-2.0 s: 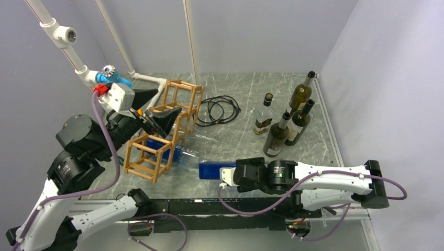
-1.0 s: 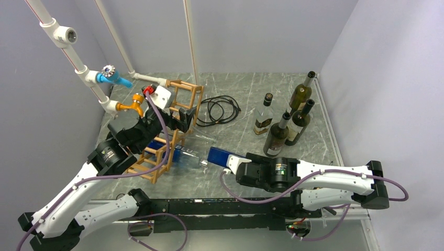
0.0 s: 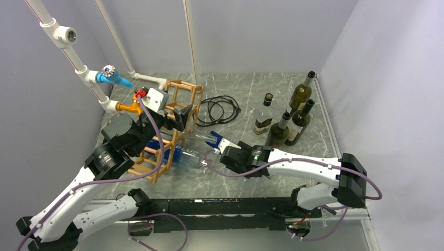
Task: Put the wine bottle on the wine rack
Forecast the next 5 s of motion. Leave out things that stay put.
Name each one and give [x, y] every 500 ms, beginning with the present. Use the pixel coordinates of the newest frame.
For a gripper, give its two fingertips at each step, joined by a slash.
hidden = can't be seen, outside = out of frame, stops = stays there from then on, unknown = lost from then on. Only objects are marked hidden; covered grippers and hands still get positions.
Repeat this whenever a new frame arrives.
blue square glass bottle: [236, 153] [231, 144] [226, 139] [223, 136] [220, 137] [217, 137] [214, 134] [210, 131] [206, 128] [202, 127] [199, 125]
robot's left gripper: [167, 92]/[191, 105] [166, 91]/[189, 104] [167, 92]/[190, 105] [168, 92]/[191, 105] [170, 92]/[193, 106] [176, 93]/[198, 107] [179, 94]/[200, 108] stops
robot's right gripper: [248, 166]/[255, 154] [239, 158]/[248, 148] [234, 155]/[242, 144] [230, 149]/[238, 140] [228, 150]/[235, 142] [224, 150]/[231, 143] [220, 148]/[226, 141] [214, 142]/[220, 138] [211, 140]/[216, 136] [206, 139]/[211, 135] [203, 137]/[208, 133]

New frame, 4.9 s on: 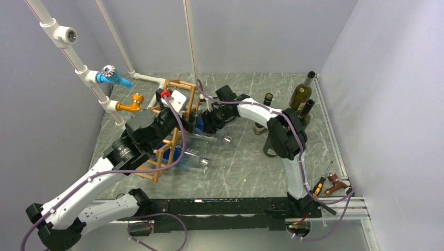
robot's left gripper: [181, 96]/[201, 110] [181, 96]/[201, 110] [181, 96]/[201, 110] [183, 96]/[203, 111] [185, 97]/[204, 111] [186, 97]/[205, 112] [186, 98]/[205, 112] [187, 102]/[207, 114] [171, 116]/[187, 119] [177, 122]/[179, 123] [176, 128]/[179, 129]
robot's right gripper: [203, 137]/[209, 133] [200, 138]/[207, 132] [201, 133]/[210, 123] [209, 142]/[218, 133] [210, 140]/[216, 136] [211, 139]/[216, 134] [208, 134]/[212, 131] [208, 136]/[213, 132] [209, 136]/[214, 133] [210, 136]/[215, 132] [212, 141]/[217, 136]

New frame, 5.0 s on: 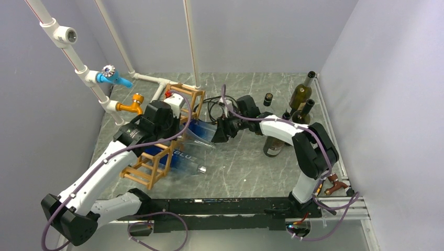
blue square glass bottle: [198, 129] [199, 135] [204, 141] [207, 145] [207, 146] [207, 146] [204, 142] [199, 138] [198, 137] [196, 133] [196, 133]
robot's left gripper: [176, 129]/[179, 130] [176, 133]/[178, 134] [178, 135]/[181, 137] [178, 135]/[180, 137] [178, 135]/[180, 137] [177, 136]/[180, 137] [178, 136]/[180, 138] [178, 137]/[181, 139] [178, 137]/[181, 138] [182, 136]/[185, 137] [184, 136]/[187, 137]
robot's right gripper: [211, 142]/[217, 137] [210, 151]/[216, 145] [210, 152]/[219, 140] [218, 157]/[230, 142] [219, 177]/[229, 161] [219, 170]/[224, 162] [224, 159]/[227, 153] [210, 150]/[213, 145] [215, 150]/[226, 140] [222, 143]/[240, 132] [224, 131]/[245, 121]

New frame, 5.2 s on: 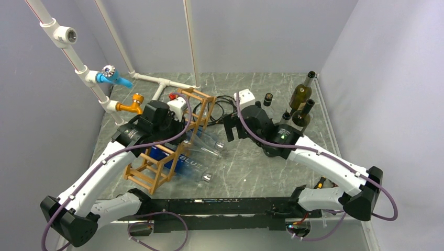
dark wine bottle with silver neck: [277, 137] [277, 137] [277, 137] [277, 137] [277, 137] [276, 138] [274, 141] [268, 139] [246, 127] [215, 120] [207, 126]
robot's left gripper: [184, 136]/[187, 137] [179, 130]/[196, 140] [161, 126]/[179, 138] [159, 128]/[178, 140] [161, 130]/[179, 141] [164, 131]/[181, 142] [172, 132]/[188, 142] [185, 129]/[198, 138] [204, 125]/[215, 140] [203, 114]/[220, 131] [199, 127]/[215, 142]
robot's right gripper: [227, 128]/[248, 119] [232, 114]/[255, 106] [264, 109]/[291, 107] [274, 126]/[295, 127] [275, 122]/[286, 124] [272, 120]/[289, 122] [276, 120]/[283, 121] [277, 121]/[284, 122] [252, 103]/[256, 104] [228, 92]/[231, 94] [218, 100]/[221, 102]

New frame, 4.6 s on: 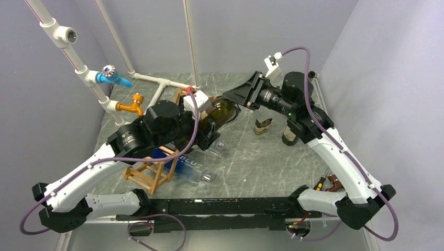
dark wine bottle with silver neck: [210, 122] [206, 127] [199, 133] [190, 137] [191, 142] [201, 152] [206, 158] [206, 162] [209, 157] [223, 133] [233, 123]
robot's left gripper: [202, 118]/[219, 135] [198, 127]/[213, 142] [195, 129]/[210, 143] [181, 135]/[197, 148] [180, 139]/[195, 152] [193, 153]/[203, 169] [198, 161]/[206, 176] [196, 165]/[204, 181] [192, 148]/[202, 169] [136, 126]/[158, 137] [154, 136]/[176, 144]
robot's right gripper: [223, 94]/[226, 96] [218, 101]/[221, 102] [217, 100]/[224, 103] [223, 106]/[239, 97] [225, 128]/[237, 104] [235, 145]/[237, 120] [235, 156]/[231, 132] [228, 152]/[226, 146] [231, 152]/[231, 145] [249, 145]/[253, 139] [257, 145]/[262, 140]

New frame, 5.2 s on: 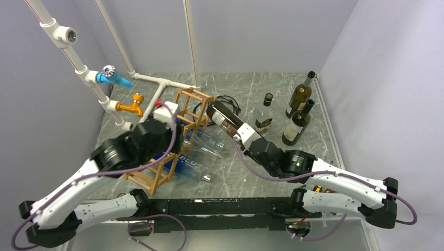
dark wine bottle with silver neck: [232, 124] [232, 128] [226, 129] [218, 121] [209, 115] [201, 110] [195, 107] stops
robot's left gripper: [167, 132]/[183, 138] [174, 128]/[186, 133] [179, 133]/[188, 138] [182, 135]/[186, 138] [182, 134]/[186, 137] [183, 134]/[187, 137] [183, 134]/[187, 137] [183, 135]/[187, 137] [183, 135]/[187, 137] [175, 129]/[191, 141] [173, 128]/[190, 141]
robot's right gripper: [253, 147]/[258, 142] [253, 149]/[258, 144] [249, 148]/[253, 143] [241, 142]/[245, 137] [232, 133]/[235, 128] [226, 128]/[229, 123] [218, 124]/[222, 119] [212, 117]/[223, 106] [215, 117]/[231, 103] [232, 102]/[254, 94] [266, 91]/[289, 91]

